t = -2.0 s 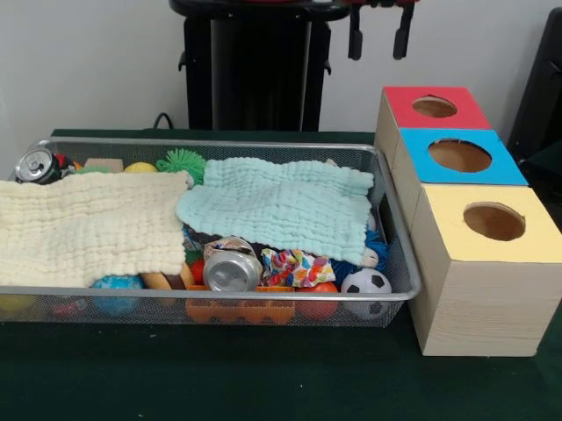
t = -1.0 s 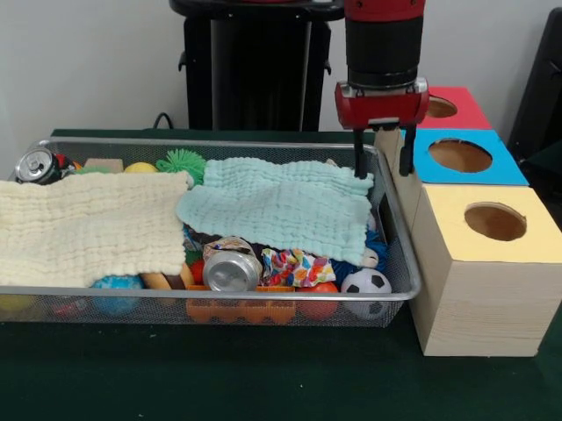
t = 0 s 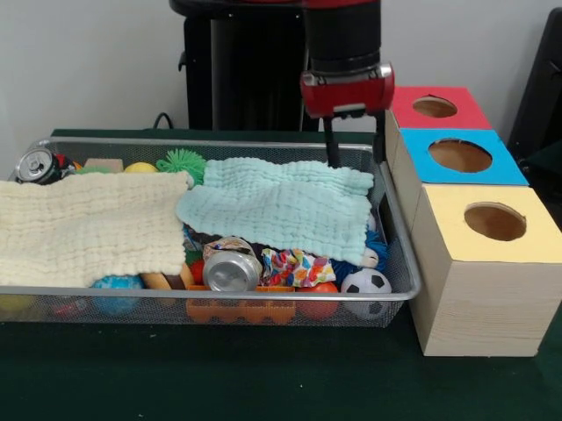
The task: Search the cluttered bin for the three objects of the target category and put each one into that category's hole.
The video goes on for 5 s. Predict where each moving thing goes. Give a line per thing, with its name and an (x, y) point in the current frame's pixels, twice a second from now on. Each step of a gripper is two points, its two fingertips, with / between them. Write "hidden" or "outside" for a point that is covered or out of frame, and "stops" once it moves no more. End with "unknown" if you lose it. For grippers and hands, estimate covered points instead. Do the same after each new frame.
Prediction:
gripper: (373, 165)/(340, 169) (335, 132)/(301, 135) (356, 129)/(322, 133) (359, 153)/(327, 157) (359, 184)/(325, 191) (374, 213)/(339, 221) (395, 239)/(362, 249) (395, 243)/(362, 254) (379, 223)/(346, 232) (340, 186)/(308, 192) (293, 168)/(261, 171)

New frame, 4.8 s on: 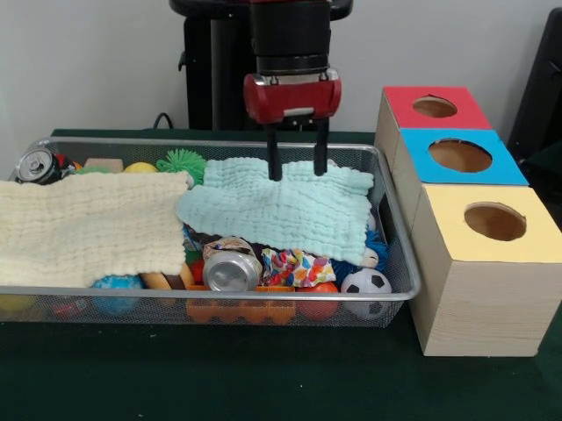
colorful crumpled paper: (296, 268) (296, 268) (296, 268) (296, 268) (296, 268) (297, 269) (300, 272) (300, 273) (302, 272) (306, 270) (308, 263)
gripper: (315, 175)/(283, 180) (285, 166)/(253, 168) (300, 201)/(268, 205) (319, 228)/(288, 234) (319, 240)/(289, 246) (326, 250)/(296, 257) (338, 262)/(310, 269) (334, 264)/(305, 270) (326, 265)/(311, 268) (319, 267)/(319, 267) (319, 264)/(319, 264)

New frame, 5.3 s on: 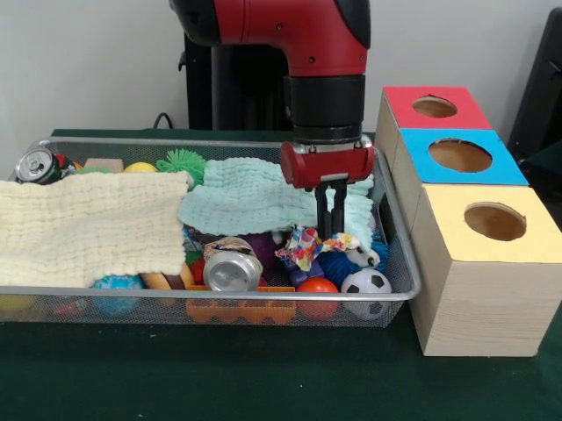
colorful crumpled paper: (315, 246) (315, 215) (328, 196) (360, 180) (371, 165) (380, 155) (382, 148) (398, 132) (417, 118) (425, 115) (419, 127)
light blue cloth: (280, 199) (280, 194) (284, 193) (297, 193) (306, 193) (310, 191) (313, 190) (321, 184) (329, 178) stops
gripper: (329, 242)/(329, 242) (328, 208)/(328, 208) (342, 187)/(342, 187) (370, 173)/(370, 173) (382, 157)/(382, 157) (390, 148)/(390, 148) (392, 143)/(392, 143) (407, 121)/(407, 121) (432, 110)/(432, 110) (437, 108)/(437, 108) (433, 111)/(433, 111)

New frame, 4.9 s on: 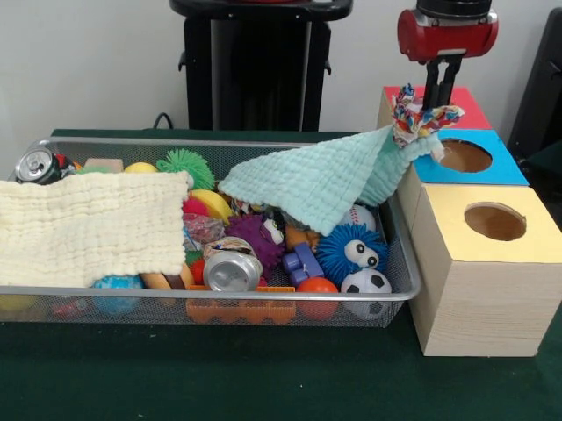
colorful crumpled paper: (422, 117) (407, 168) (376, 208) (376, 208) (376, 208) (376, 208) (376, 208) (376, 208) (376, 208) (376, 209) (372, 212)
light blue cloth: (331, 177) (320, 182) (313, 193) stops
gripper: (434, 110)/(434, 110) (432, 139)/(432, 139) (439, 169)/(439, 169) (436, 180)/(436, 180) (425, 157)/(425, 157) (394, 140)/(362, 142) (397, 133)/(363, 135) (404, 131)/(371, 133) (408, 150)/(374, 152) (394, 187)/(363, 189) (377, 216)/(347, 218)

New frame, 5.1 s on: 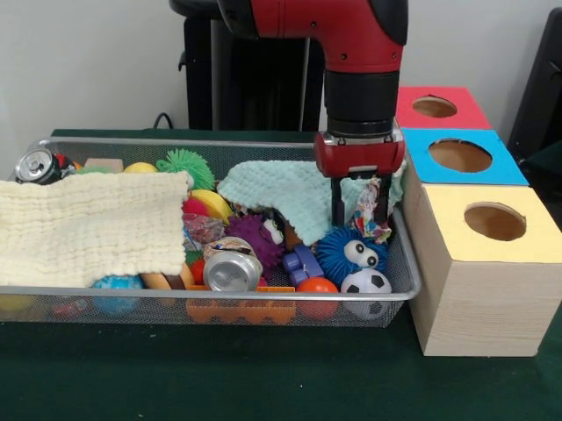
colorful crumpled paper: (371, 212) (365, 211) (363, 212) (368, 206) (378, 196) (392, 186) (403, 176) (421, 161) (441, 150) (473, 146) (507, 151)
gripper: (373, 221)/(343, 224) (356, 229)/(356, 229) (353, 229)/(353, 229) (357, 219)/(357, 219) (374, 200)/(374, 200) (398, 193)/(398, 193) (401, 186)/(401, 186) (418, 171)/(418, 171) (441, 158)/(441, 158) (459, 150)/(459, 150) (503, 157)/(503, 157)

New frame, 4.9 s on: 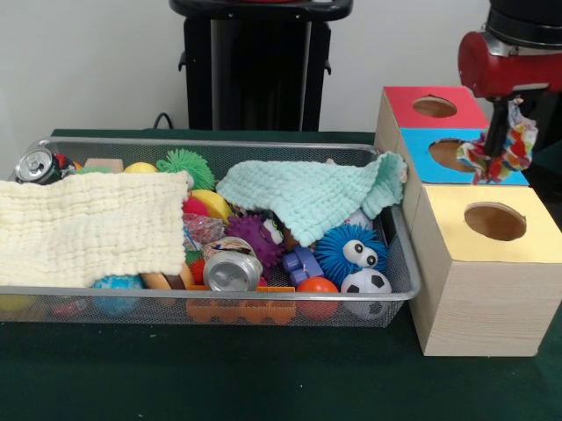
colorful crumpled paper: (501, 148) (530, 162) (525, 169) (529, 173) (533, 185) (522, 189) (511, 193) (505, 199) (505, 208) stops
gripper: (492, 154)/(492, 154) (527, 169)/(527, 169) (523, 177)/(523, 177) (526, 181)/(526, 181) (532, 191)/(532, 191) (522, 196)/(522, 196) (506, 199)/(506, 199) (505, 205)/(505, 205) (505, 215)/(505, 215) (502, 223)/(502, 223) (519, 221)/(484, 224)

